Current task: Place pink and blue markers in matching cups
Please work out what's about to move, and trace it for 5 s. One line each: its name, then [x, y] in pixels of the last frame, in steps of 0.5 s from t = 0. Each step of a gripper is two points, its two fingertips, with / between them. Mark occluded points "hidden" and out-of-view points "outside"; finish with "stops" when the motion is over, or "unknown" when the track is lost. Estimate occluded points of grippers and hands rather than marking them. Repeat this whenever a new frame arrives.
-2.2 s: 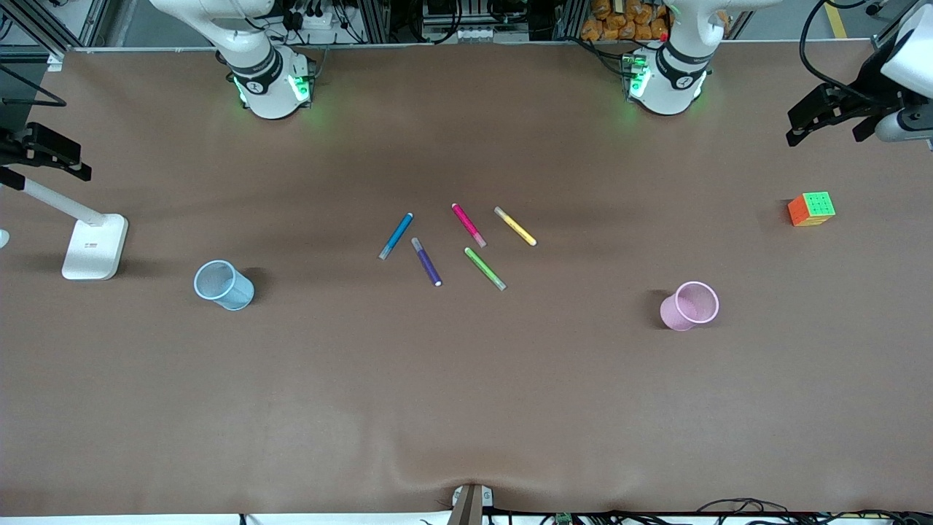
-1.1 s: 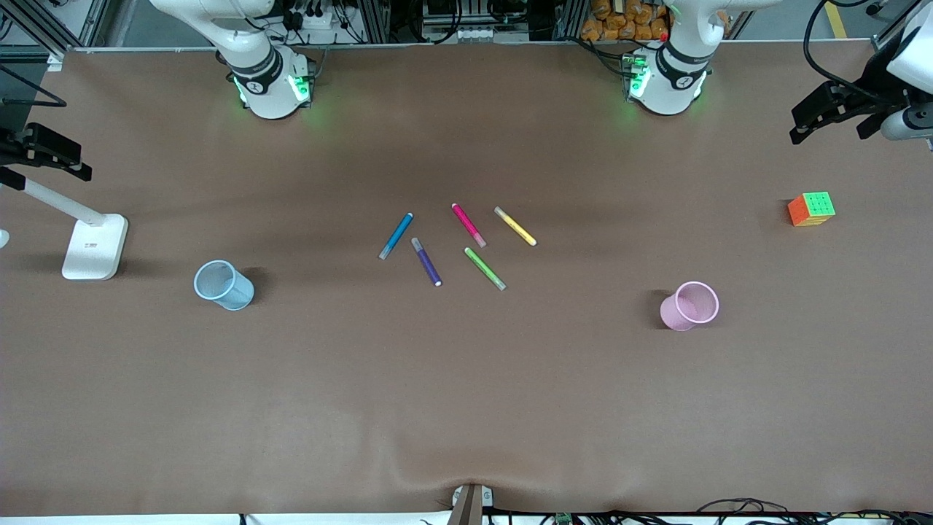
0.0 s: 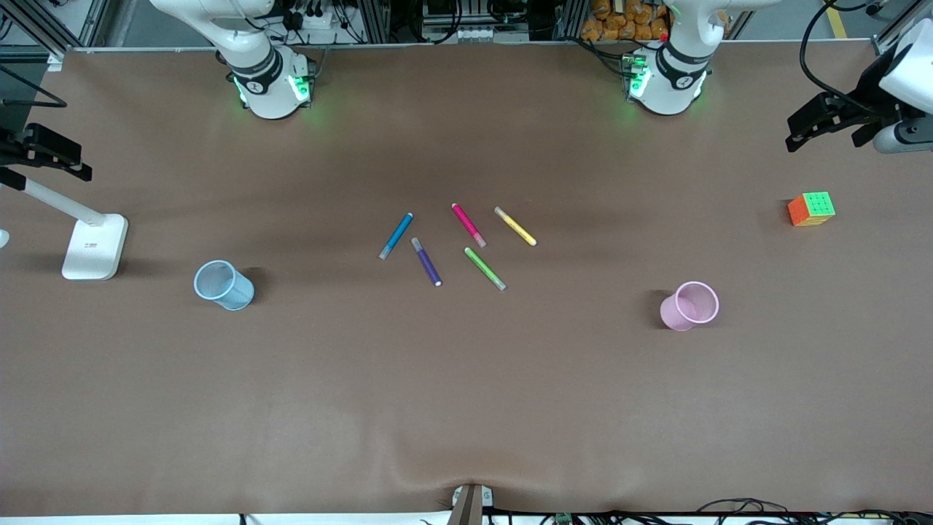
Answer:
robot's left gripper: [792, 149]/[853, 143] [794, 152]/[855, 146] [794, 152]/[855, 146] [792, 153]/[854, 146] [755, 170]/[813, 167] [671, 208]/[722, 203] [589, 234]/[634, 222] [502, 241]/[538, 225] [476, 248]/[506, 230] [469, 241]/[492, 226] [470, 240]/[491, 226]
robot's right gripper: [27, 184]/[89, 175] [27, 184]/[89, 176] [27, 184]/[89, 176] [28, 184]/[89, 176] [28, 185]/[89, 176] [26, 184]/[88, 176] [23, 183]/[84, 175] [23, 183]/[85, 175] [26, 185]/[87, 177] [55, 210]/[110, 203] [77, 234]/[127, 228]

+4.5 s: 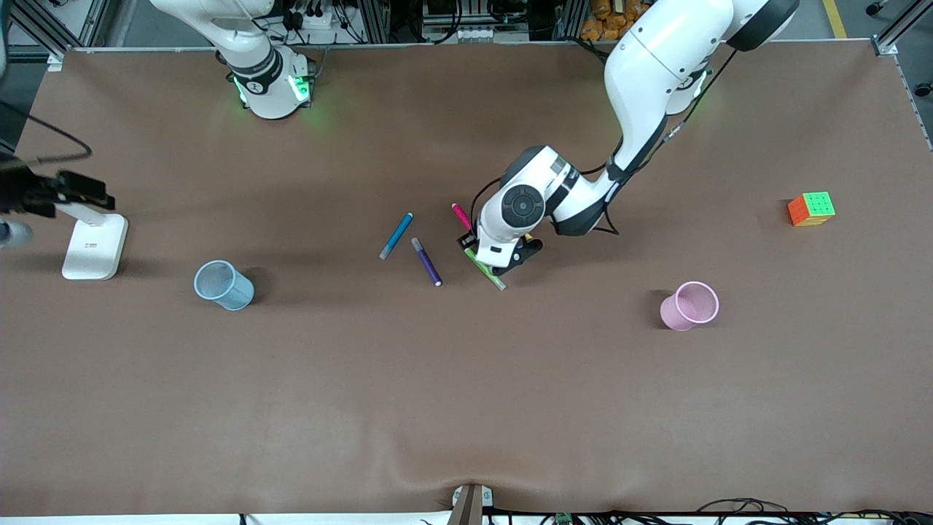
pink marker: [468, 225] [468, 225] [468, 225] [469, 225] [485, 226] [502, 228] [530, 237] [589, 248] [662, 258] [735, 268] hidden
robot's left gripper: [469, 241]/[492, 226] [470, 239]/[491, 226] [472, 240]/[489, 229] [475, 238]/[484, 232] [478, 241]/[483, 238] [506, 243]/[512, 238] [545, 255]/[551, 250] [598, 271]/[604, 266] [675, 276]/[683, 273] [744, 292]/[753, 289] [764, 298]/[773, 295]
robot's right gripper: [58, 212]/[113, 205] [76, 234]/[127, 228] [87, 227]/[138, 231] [117, 218]/[164, 229] [125, 215]/[170, 229] [128, 215]/[172, 229] [148, 219]/[188, 236] [209, 230]/[247, 251] [247, 233]/[282, 256] [267, 236]/[300, 259] [316, 247]/[340, 272]

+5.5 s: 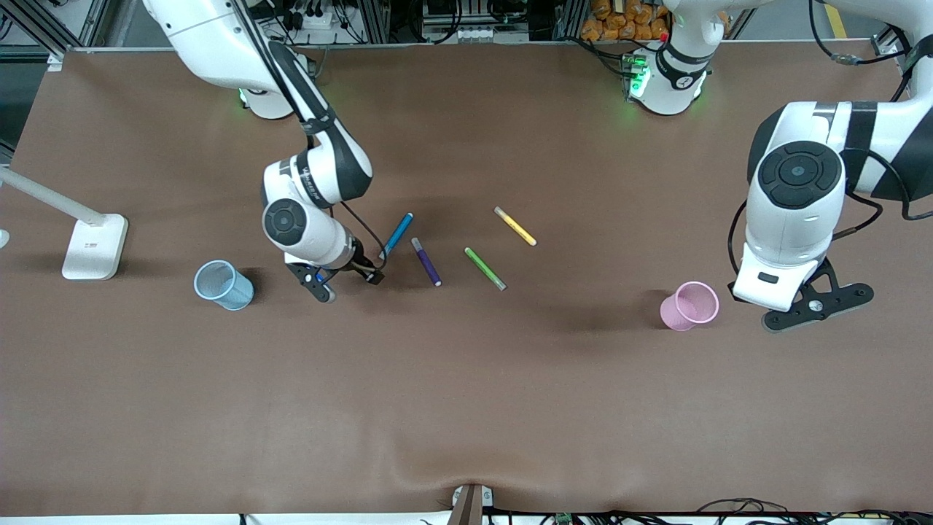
blue marker: [397, 235] [397, 235] [397, 235] [395, 235] [356, 248] [318, 262] [276, 275] [198, 286] [144, 299] [162, 294] [199, 281]
robot's left gripper: [770, 300]/[780, 297] [762, 308]/[771, 303] [750, 324]/[756, 317] [732, 325]/[737, 318] [724, 324]/[729, 318] [718, 321]/[723, 315] [705, 329]/[723, 302] [721, 322]/[756, 287] [711, 315]/[749, 283] [740, 304]/[788, 279] [795, 284]/[852, 272]
robot's right gripper: [356, 254]/[377, 274] [365, 253]/[382, 268] [374, 246]/[388, 258] [378, 246]/[387, 254] [381, 249]/[385, 253] [335, 274]/[340, 279] [256, 295]/[263, 299] [174, 311]/[182, 315] [104, 332]/[114, 335] [156, 328]/[164, 331] [174, 305]/[183, 308]

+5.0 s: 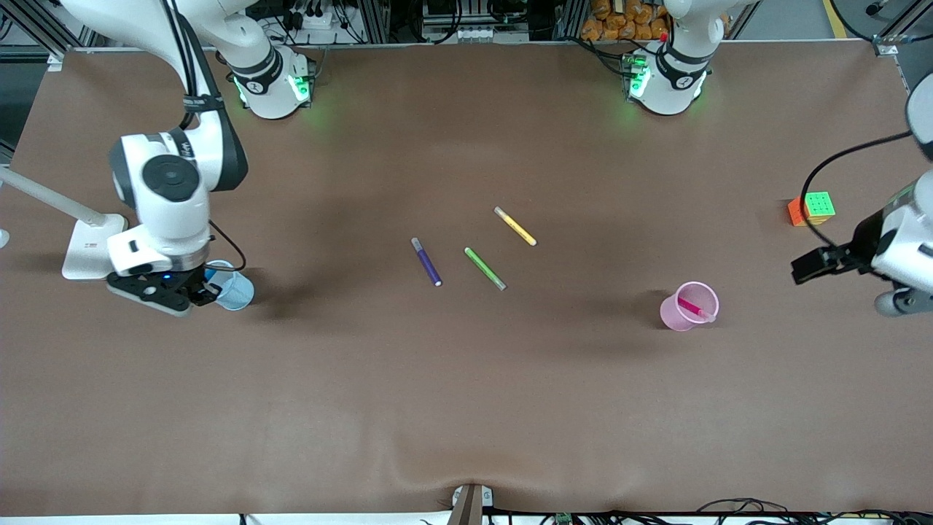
blue marker: [203, 280] hidden hidden hidden hidden [226, 286] stops
robot's left gripper: [799, 281]/[857, 270] [827, 237]/[892, 231] [846, 199]/[913, 193] [846, 177]/[912, 171] [845, 170]/[913, 163] [845, 170]/[912, 163] [829, 169]/[895, 163] [823, 149]/[890, 145] [831, 135]/[897, 131] [821, 137]/[886, 134] [791, 144]/[855, 142]
robot's right gripper: [176, 305]/[184, 308] [180, 304]/[188, 307] [187, 305]/[195, 308] [193, 301]/[203, 305] [159, 300]/[197, 316] [139, 280]/[183, 303] [104, 265]/[151, 284] [69, 255]/[117, 263] [50, 230]/[103, 237] [44, 225]/[99, 230] [25, 194]/[83, 195]

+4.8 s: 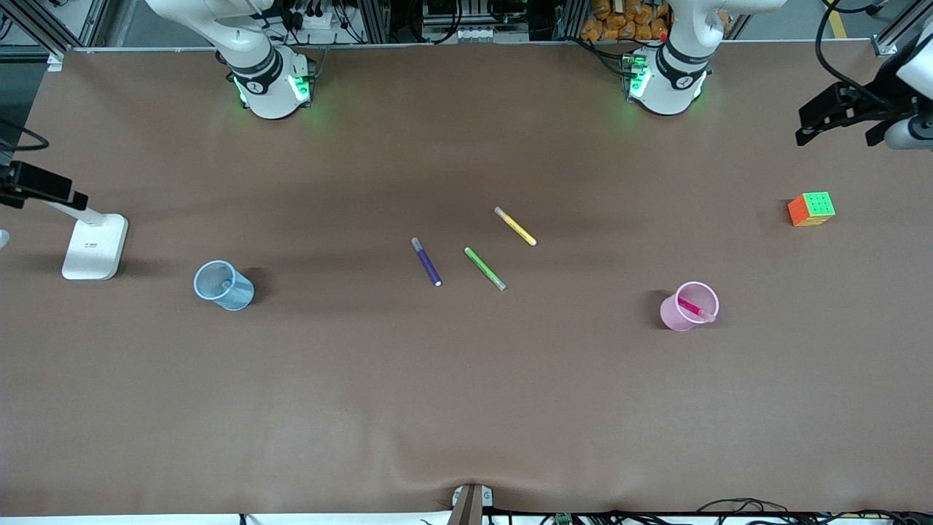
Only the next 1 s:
robot's right gripper: [27, 203]/[85, 204] [40, 187]/[97, 188] [29, 175]/[92, 177]

